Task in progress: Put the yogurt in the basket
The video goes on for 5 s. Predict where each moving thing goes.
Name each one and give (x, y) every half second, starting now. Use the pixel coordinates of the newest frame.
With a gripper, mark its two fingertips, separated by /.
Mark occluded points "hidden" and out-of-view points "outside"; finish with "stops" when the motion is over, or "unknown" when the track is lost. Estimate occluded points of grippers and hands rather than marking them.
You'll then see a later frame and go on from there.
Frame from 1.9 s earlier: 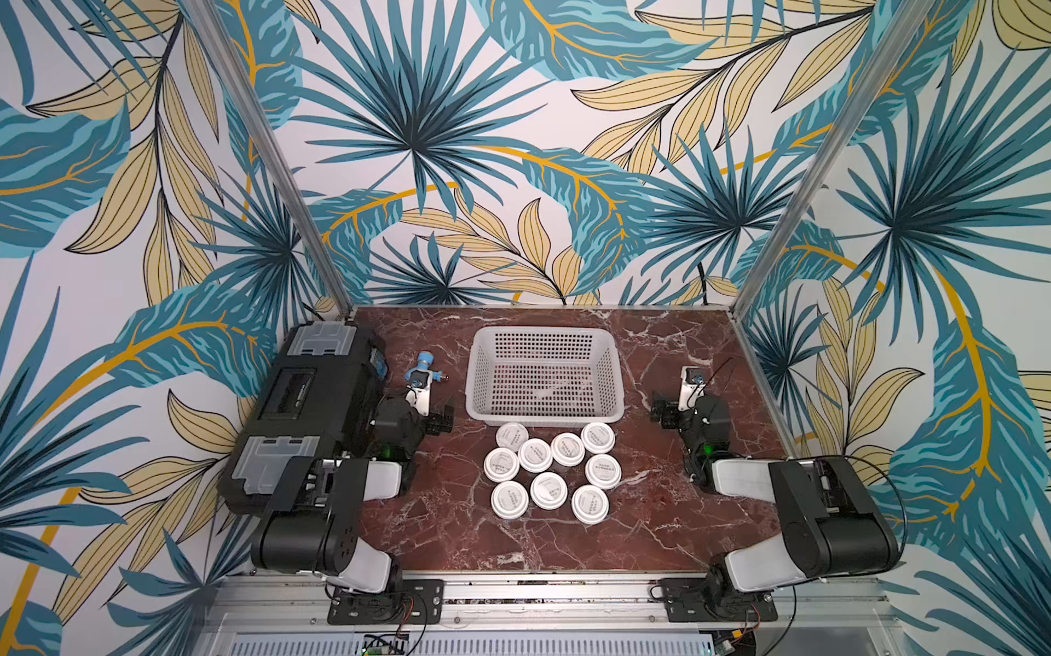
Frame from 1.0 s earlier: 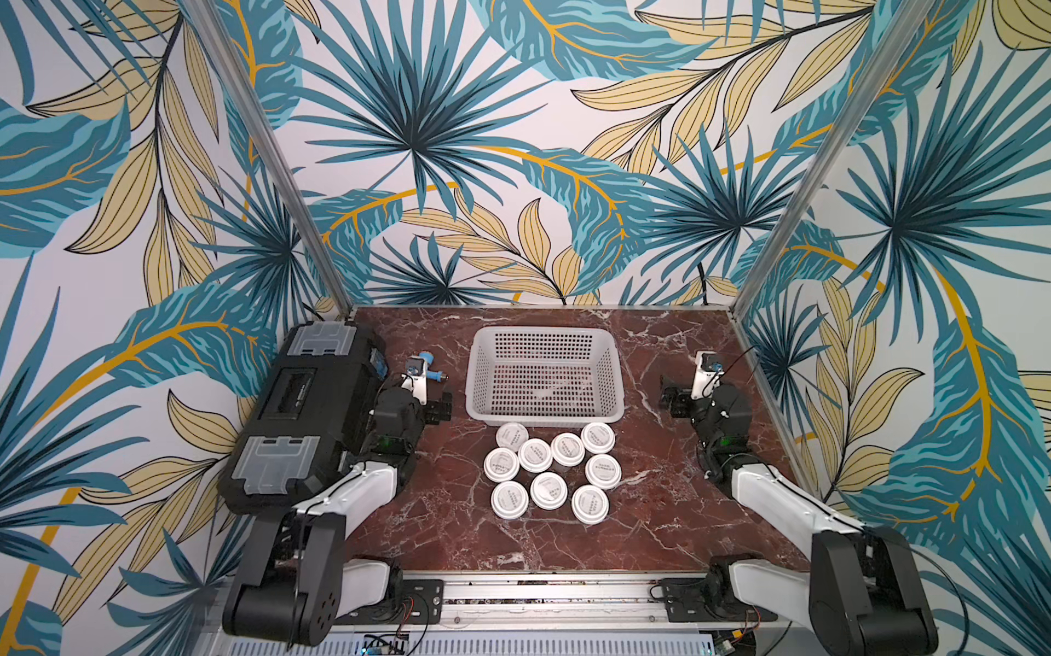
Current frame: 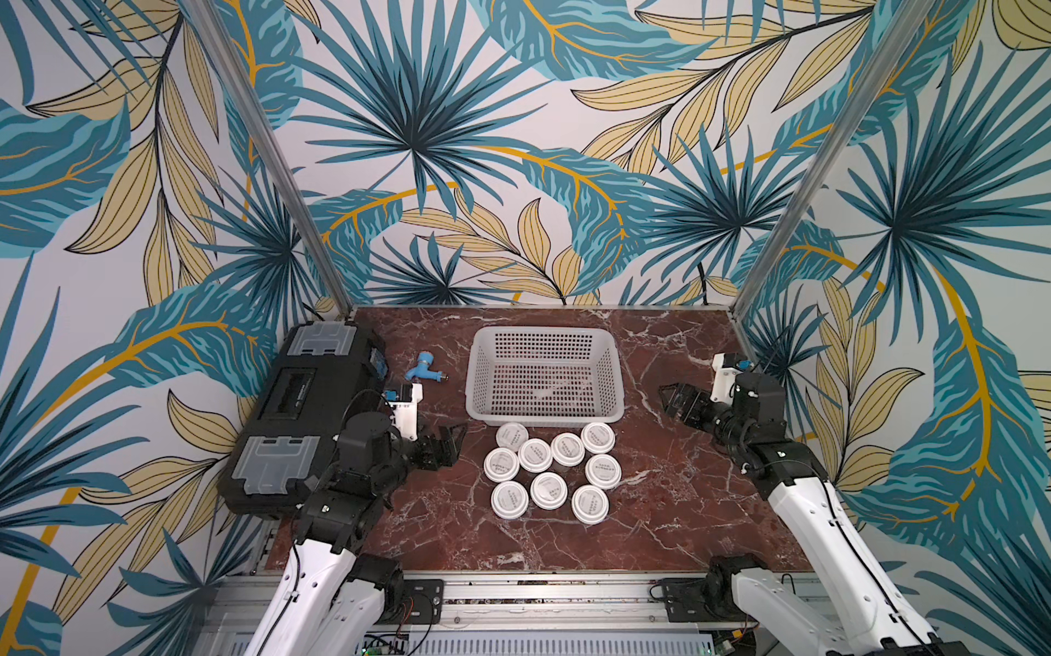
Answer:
robot's left gripper: (432, 423)/(467, 425) (464, 438)/(499, 448) (474, 459)/(505, 471) (492, 481)/(524, 496) (492, 491)/(522, 505) (494, 493)/(524, 507) (492, 492)/(523, 506) (491, 494)/(524, 509) (493, 495)/(523, 508) (494, 495)/(521, 508) (481, 500)/(507, 513)
robot's right gripper: (659, 388)/(693, 400) (655, 403)/(689, 412) stops

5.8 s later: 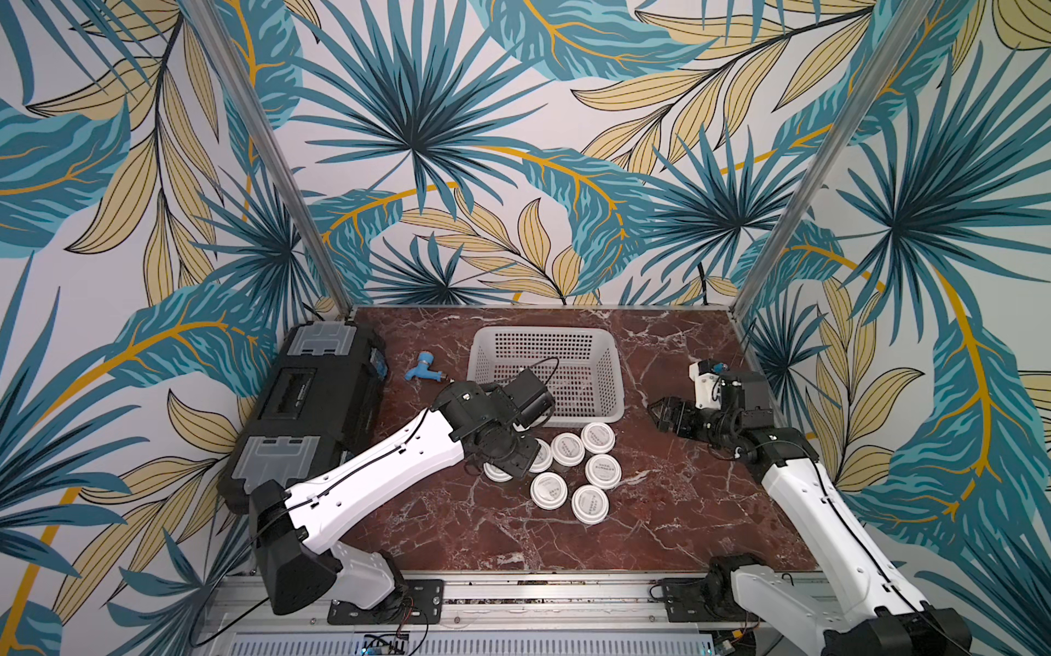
white-lidded yogurt cup: hidden (516, 382) (512, 371) (507, 357) stops
robot's left gripper: (501, 450)/(527, 465) (508, 395)/(534, 408) (506, 361)/(529, 372) (500, 348)/(522, 358) stops

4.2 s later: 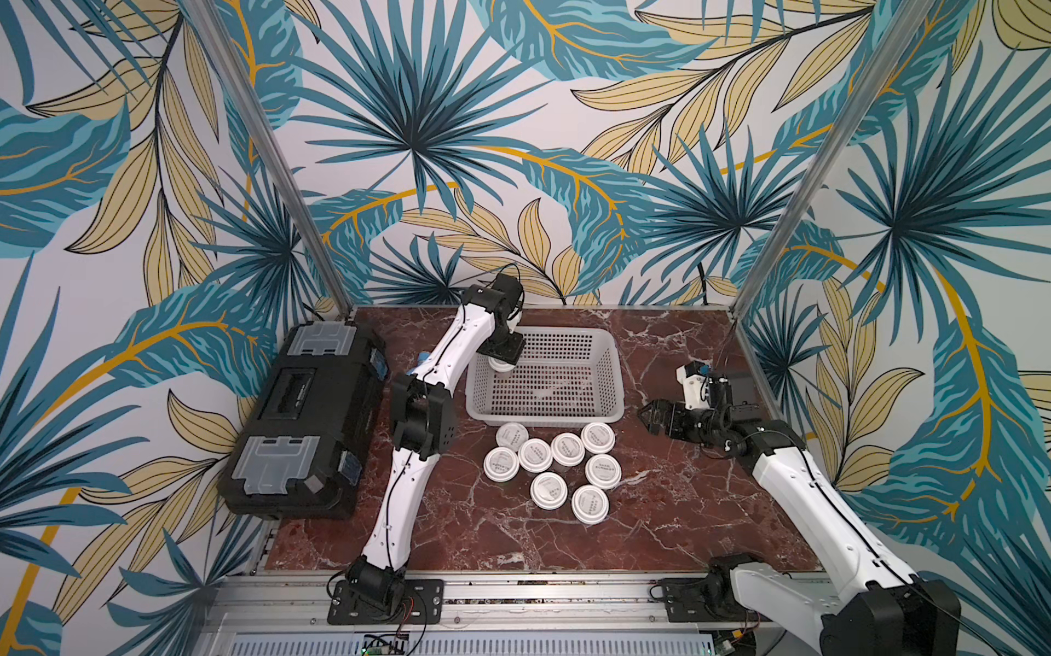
robot's left gripper: (491, 354)/(515, 362) (495, 353)/(519, 360) (494, 355)/(519, 363) (489, 357)/(522, 367) (487, 345)/(522, 356) (486, 342)/(520, 355) (482, 387)/(516, 403) (485, 421)/(515, 436) (477, 437)/(508, 450) (480, 452)/(512, 466) (513, 471)/(541, 489)
robot's right gripper: (637, 413)/(671, 419) (637, 413)/(671, 420) (636, 413)/(670, 420) (635, 414)/(669, 420) (634, 415)/(668, 420) (634, 415)/(668, 420) (634, 417)/(670, 419) (612, 451)/(645, 444) (609, 468)/(644, 456) (610, 468)/(645, 456) (625, 459)/(666, 447)

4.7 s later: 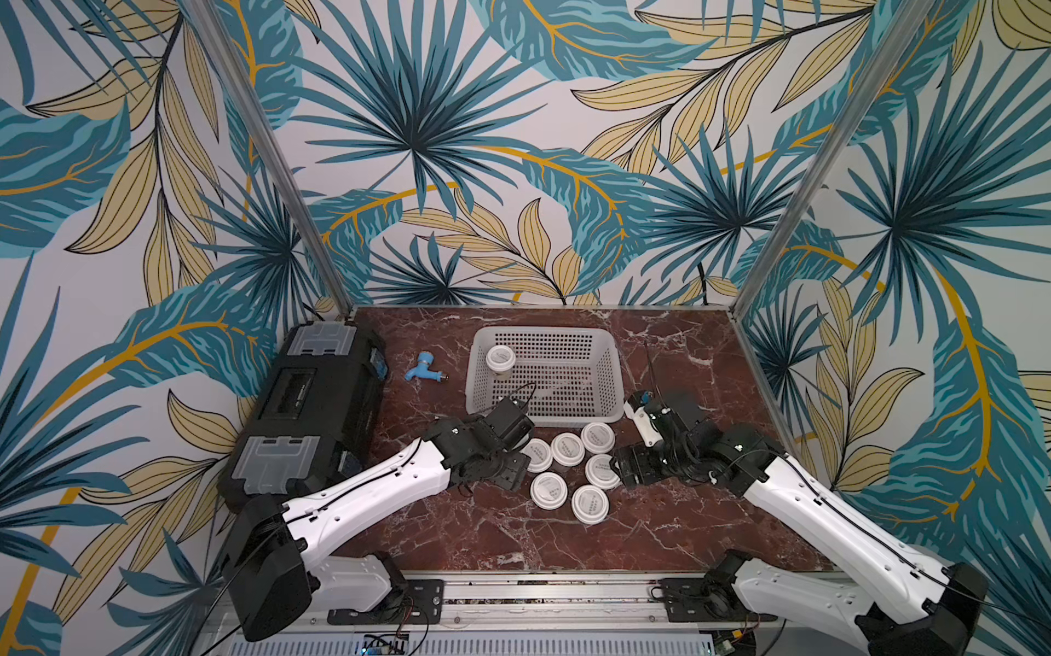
robot's left gripper: (491, 458)/(521, 473) (525, 474)/(553, 493) (533, 478)/(562, 498) (534, 483)/(564, 504) (537, 482)/(565, 501) (537, 481)/(565, 502) (538, 482)/(564, 501) (534, 480)/(561, 499) (538, 454)/(566, 474) (534, 407)/(562, 425) (538, 368)/(564, 383)
robot's right gripper: (610, 468)/(646, 456) (628, 458)/(670, 446) stops

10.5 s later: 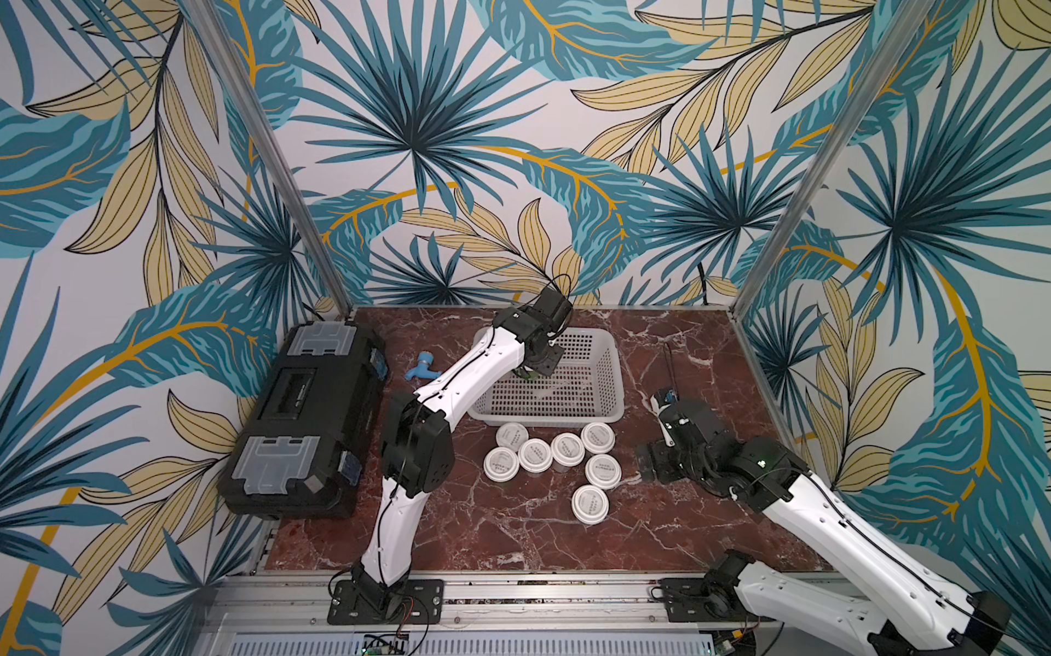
robot's left gripper: (533, 356)/(547, 364) (535, 368)/(549, 375) (531, 378)/(544, 385) (531, 375)/(544, 382) (529, 373)/(542, 380) (531, 373)/(550, 382) (518, 348)/(553, 360) (475, 383)/(512, 388) stops
robot's right gripper: (635, 456)/(679, 444) (634, 456)/(679, 444) (634, 457)/(678, 444) (633, 457)/(678, 444) (633, 457)/(677, 445) (633, 457)/(677, 445) (621, 463)/(664, 449) (610, 482)/(651, 465) (585, 506)/(624, 484) (579, 507)/(615, 488) (576, 509)/(609, 492)

